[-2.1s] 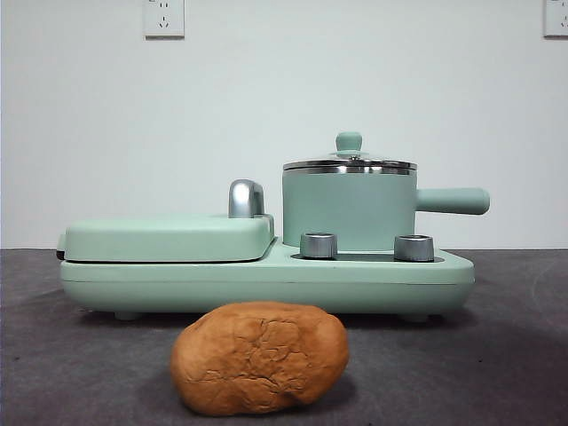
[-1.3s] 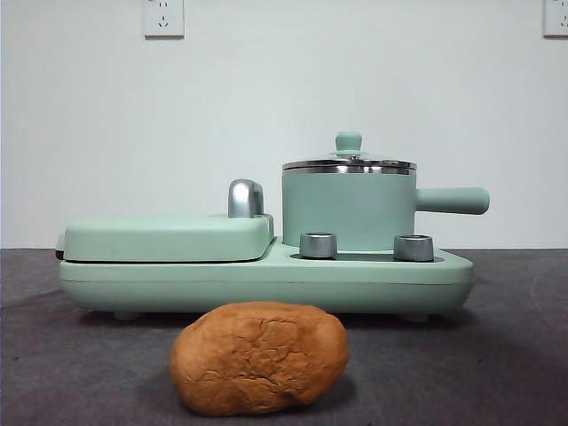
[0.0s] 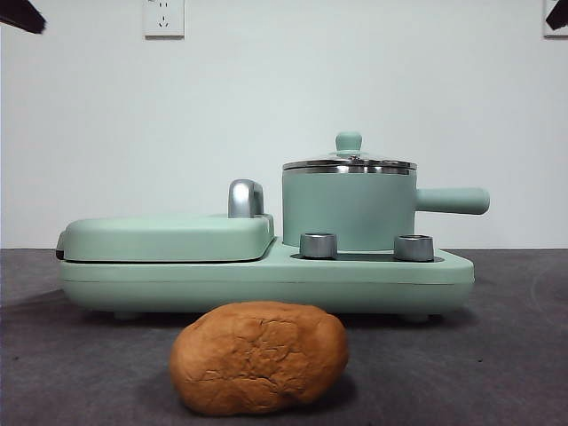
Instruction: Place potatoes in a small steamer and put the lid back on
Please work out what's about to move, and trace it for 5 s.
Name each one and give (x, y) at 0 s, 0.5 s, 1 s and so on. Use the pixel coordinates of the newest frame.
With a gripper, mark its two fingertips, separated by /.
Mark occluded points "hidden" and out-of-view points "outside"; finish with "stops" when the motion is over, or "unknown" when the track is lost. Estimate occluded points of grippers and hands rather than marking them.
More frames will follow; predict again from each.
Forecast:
glass lid with green knob: (350, 157) (350, 157) (350, 157) (350, 157) (350, 157) (350, 157) (350, 157) (350, 157) (349, 156) (349, 155) (344, 142)
left gripper: (41, 31)/(45, 23) (60, 19)/(72, 14) (95, 23)/(113, 14) (183, 54)/(206, 43) (270, 93)/(293, 84) (330, 117)/(354, 109) (342, 135)/(367, 128) (345, 144)/(368, 138) (358, 149)/(365, 145) (359, 147)/(365, 144) (354, 131)/(360, 126)
right gripper: (549, 25)/(566, 24) (531, 30)/(556, 27) (517, 24)/(546, 25) (515, 19)/(546, 24) stops

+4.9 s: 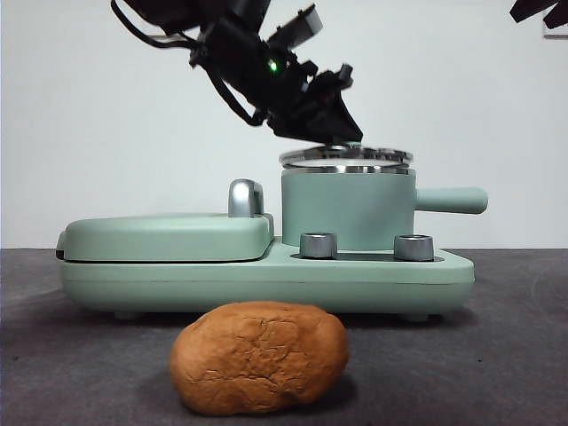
glass lid with green knob: (346, 151) (319, 85) (251, 39) (154, 21) (76, 30) (48, 25) (47, 25) (43, 29) stops
brown potato: (259, 358) (259, 358) (259, 358) (259, 358) (259, 358) (259, 358) (263, 348) (322, 247) (412, 115) (396, 87) (352, 143)
left gripper: (356, 141)/(362, 137) (326, 66)/(333, 61) (256, 18)/(264, 14) (159, 0)/(168, 0) (90, 0)/(100, 0) outside outside outside outside outside outside
right gripper: (514, 18)/(546, 24) (514, 18)/(546, 25) (504, 18)/(535, 26) (446, 37)/(473, 52) (345, 130)/(370, 141) (260, 293)/(293, 275) (270, 363)/(306, 338) (327, 249)/(378, 232) (402, 110)/(465, 112) (385, 82)/(437, 87) (343, 140)/(385, 141)

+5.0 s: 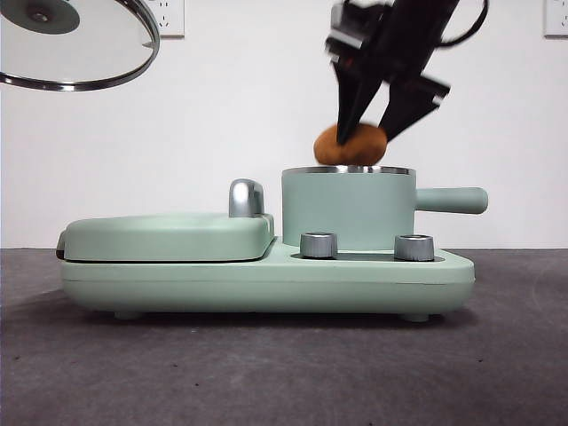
glass lid with green knob: (43, 29) (43, 29) (40, 33) (45, 27) (94, 13) (197, 40) (275, 90) (324, 105) (340, 129) (345, 149) (347, 155)
left gripper: outside outside outside outside outside (203, 15)/(211, 9) (285, 68)/(292, 62) (333, 88)/(339, 83) (348, 115)/(355, 110) (354, 139)/(361, 133) (357, 147)/(363, 142)
right gripper: (341, 143)/(382, 143) (341, 189)/(371, 185) (350, 75)/(389, 83) (426, 43)/(469, 56) (512, 26)/(552, 45) outside outside outside outside outside outside

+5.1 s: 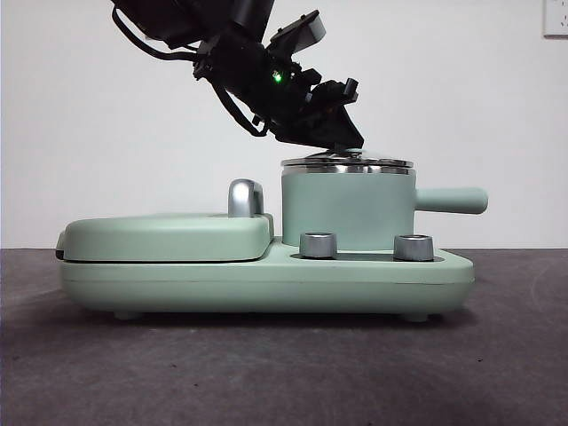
left gripper: (357, 147)/(363, 143) (358, 149)/(365, 145) (350, 149)/(367, 145) (322, 129)/(352, 123) (241, 64)/(274, 45) (157, 66)/(193, 41) (84, 91)/(125, 56) (41, 95)/(82, 56) (47, 73)/(54, 65) (46, 72)/(53, 63) outside

